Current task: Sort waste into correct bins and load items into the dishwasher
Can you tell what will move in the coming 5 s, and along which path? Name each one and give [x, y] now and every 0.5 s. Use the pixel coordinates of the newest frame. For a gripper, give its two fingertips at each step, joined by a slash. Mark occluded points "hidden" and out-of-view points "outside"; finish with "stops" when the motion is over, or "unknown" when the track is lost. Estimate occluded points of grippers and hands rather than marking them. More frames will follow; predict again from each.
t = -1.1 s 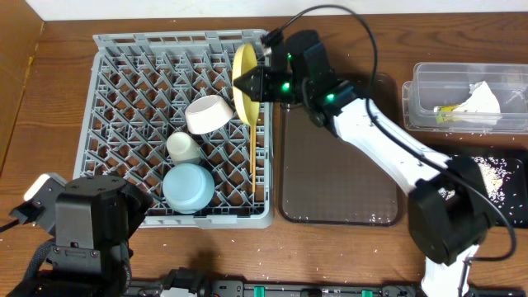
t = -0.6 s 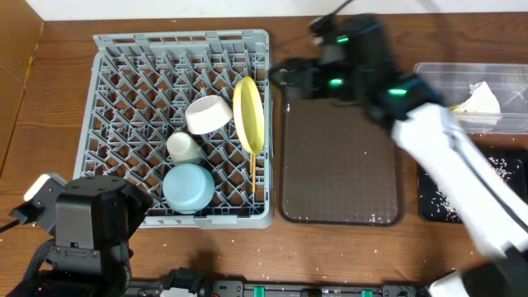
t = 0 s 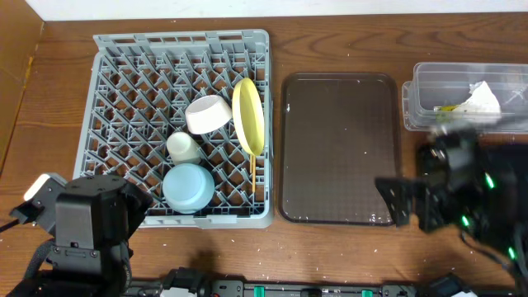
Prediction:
left gripper: [107, 177]/[150, 200] [107, 177]/[150, 200] [107, 177]/[150, 200] [107, 177]/[150, 200] [107, 177]/[150, 200] [107, 177]/[150, 200] [107, 177]/[150, 200] [118, 175]/[162, 189] [137, 172]/[181, 169] [154, 167]/[199, 153] [162, 166]/[206, 158]
right gripper: [375, 180]/[397, 221] [387, 193]/[405, 236] [398, 196]/[419, 232] [407, 179]/[445, 191] [417, 165]/[468, 159] [425, 166]/[478, 167] stops

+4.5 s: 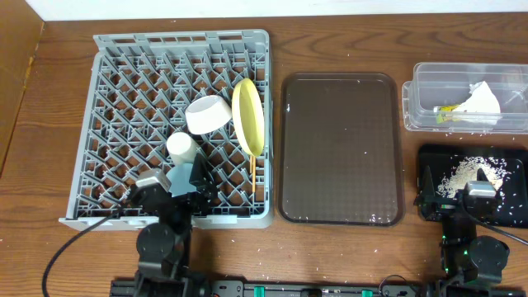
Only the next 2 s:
left gripper: [154, 167]/[199, 153] [162, 166]/[206, 158] [167, 165]/[212, 163] stops

